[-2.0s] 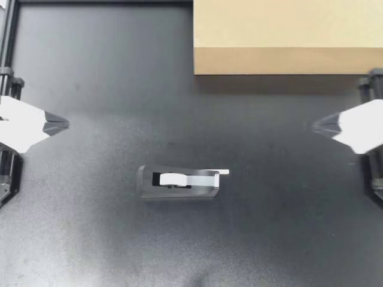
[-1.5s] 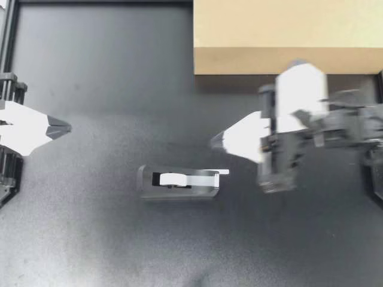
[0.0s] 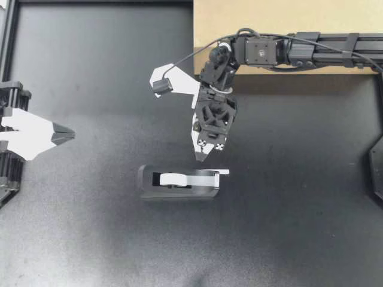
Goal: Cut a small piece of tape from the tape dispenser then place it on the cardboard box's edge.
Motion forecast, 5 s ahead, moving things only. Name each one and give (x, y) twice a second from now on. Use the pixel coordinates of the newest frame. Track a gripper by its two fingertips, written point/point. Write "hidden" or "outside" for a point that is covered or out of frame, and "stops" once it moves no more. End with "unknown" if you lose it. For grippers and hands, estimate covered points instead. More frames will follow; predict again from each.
small piece of translucent tape: (205, 181) (205, 181) (205, 181) (205, 181) (205, 180) (209, 179) (221, 178) (230, 179) (230, 180) (234, 171) (226, 146)
robot's left gripper: (64, 136)/(64, 136) (67, 138)/(67, 138) (68, 138)/(68, 138) (68, 138)/(68, 138) (68, 138)/(68, 138) (68, 138)/(68, 138) (68, 138)/(68, 138) (68, 138)/(68, 138) (68, 138)/(68, 138) (78, 142)/(78, 142) (105, 132)/(105, 135)
robot's right gripper: (200, 159)/(201, 156) (202, 171)/(203, 160) (204, 182)/(205, 170) (205, 187)/(206, 177) (203, 181)/(203, 180) (205, 179)/(205, 178) (220, 178)/(220, 177) (227, 178)/(228, 177) (229, 179)/(230, 178) (234, 175)/(234, 174) (227, 135)/(227, 133)

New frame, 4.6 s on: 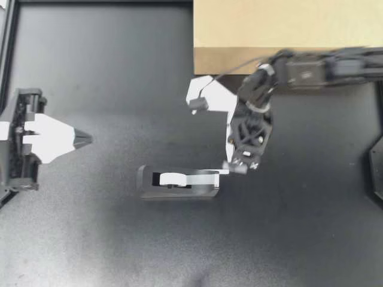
small piece of translucent tape: (235, 168) (224, 140) (207, 129) (194, 126) (190, 127) (185, 127) (182, 127) (186, 98) (192, 51) (193, 41) (193, 39)
robot's left gripper: (82, 141)/(82, 141) (112, 130)/(112, 137) (142, 115)/(144, 145) (164, 115)/(166, 145) (166, 119)/(167, 140) (167, 130)/(167, 131) (167, 130)/(167, 131) (172, 109)/(172, 109) (179, 43)/(179, 43) (183, 37)/(183, 37) (183, 41)/(183, 41)
robot's right gripper: (233, 167)/(233, 166) (225, 134)/(225, 133) (207, 129)/(207, 127) (189, 126)/(189, 125) (183, 127)/(183, 125) (183, 128)/(183, 126) (185, 140)/(183, 117) (201, 115)/(204, 82) (234, 52)/(240, 38) (221, 36)/(222, 35) (206, 39)/(206, 38)

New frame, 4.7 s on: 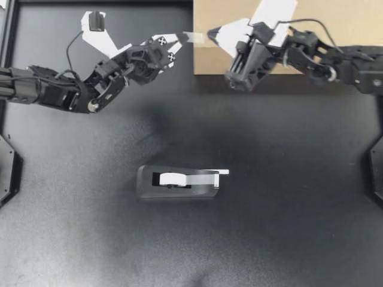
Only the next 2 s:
robot's left gripper: (183, 39)/(183, 39) (183, 44)/(183, 44) (183, 44)/(183, 44) (181, 46)/(185, 44) (173, 60)/(182, 57)
robot's right gripper: (213, 35)/(214, 34) (203, 41)/(204, 40) (199, 40)/(199, 39) (197, 38)/(197, 37) (197, 32)/(197, 31)

